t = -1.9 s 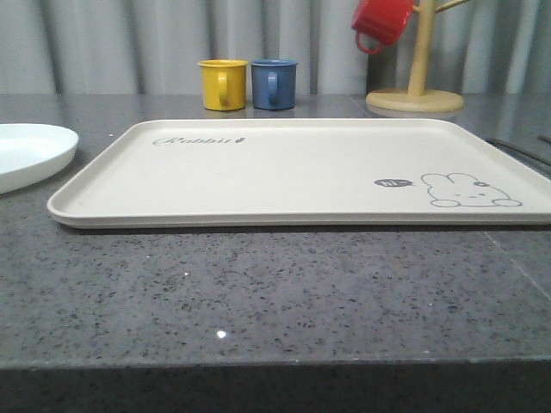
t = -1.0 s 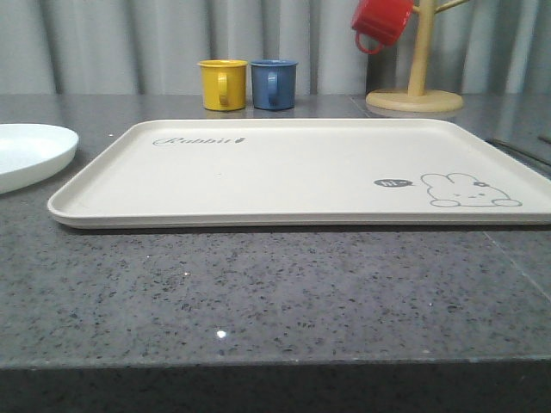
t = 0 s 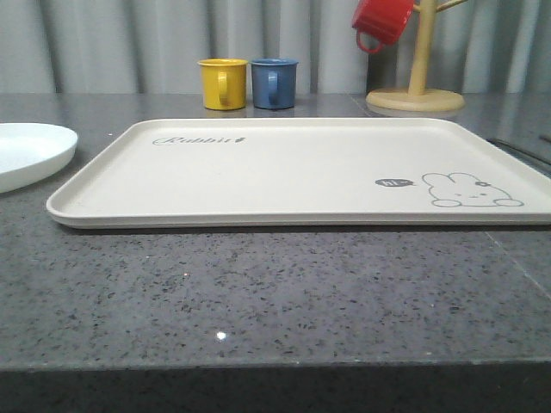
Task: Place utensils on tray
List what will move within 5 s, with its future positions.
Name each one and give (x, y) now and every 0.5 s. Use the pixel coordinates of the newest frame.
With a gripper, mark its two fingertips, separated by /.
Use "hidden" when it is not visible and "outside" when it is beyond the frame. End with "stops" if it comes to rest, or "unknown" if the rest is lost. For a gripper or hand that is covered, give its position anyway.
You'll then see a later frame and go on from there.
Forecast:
white plate: (28, 156) (28, 156) (28, 156) (28, 156) (28, 156) (28, 156) (29, 156) (32, 108) (66, 37) (168, 118) (202, 144)
left gripper: outside outside outside outside outside outside (10, 199)/(3, 178) (35, 130)/(25, 115) (116, 33)/(104, 23) (220, 124)/(207, 109) (255, 155)/(240, 138)

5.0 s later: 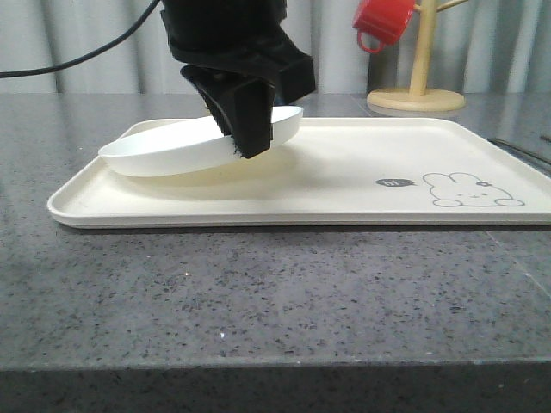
white plate: (202, 145) (200, 157) stops
metal fork: (527, 154) (527, 154) (527, 154) (527, 154) (527, 154) (527, 154) (527, 154) (527, 154) (527, 154) (527, 154) (523, 124)
left gripper: (256, 155)/(240, 139) (267, 172)/(242, 161) (238, 59)/(212, 54) (70, 14)/(55, 3) outside outside outside outside outside outside outside
right gripper: outside outside outside outside outside outside outside outside outside (543, 151)/(549, 152) (530, 125)/(539, 127)

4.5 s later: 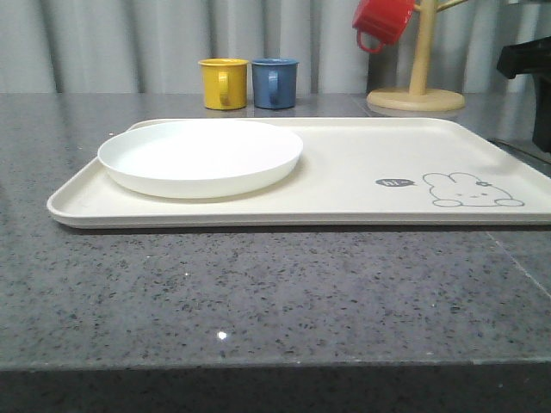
metal fork: (527, 154) (523, 124) (519, 94) (515, 64) (387, 134) (346, 164) (330, 169) stops
right gripper: (543, 151)/(549, 152) (530, 125)/(539, 127) (516, 100)/(527, 101) (503, 74)/(516, 76) (368, 133)/(380, 133) (332, 162)/(344, 162) (325, 139)/(356, 139) (405, 72)/(443, 73) outside outside outside

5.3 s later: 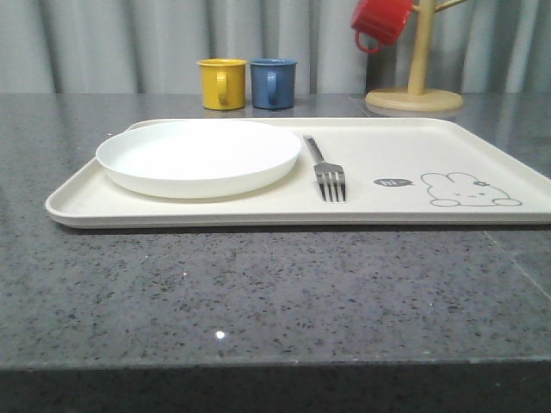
pair of metal chopsticks: hidden hidden (418, 161) (405, 166) (391, 169) stops
right gripper: outside outside (410, 165)/(428, 167) (396, 169)/(414, 171) (376, 170)/(406, 172) outside outside outside outside outside outside

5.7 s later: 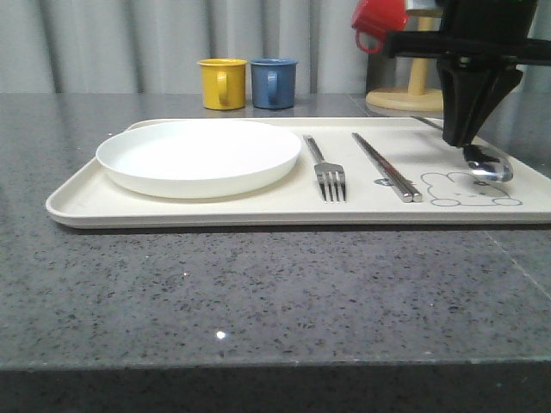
metal spoon: (470, 151) (467, 159) (465, 168) stops

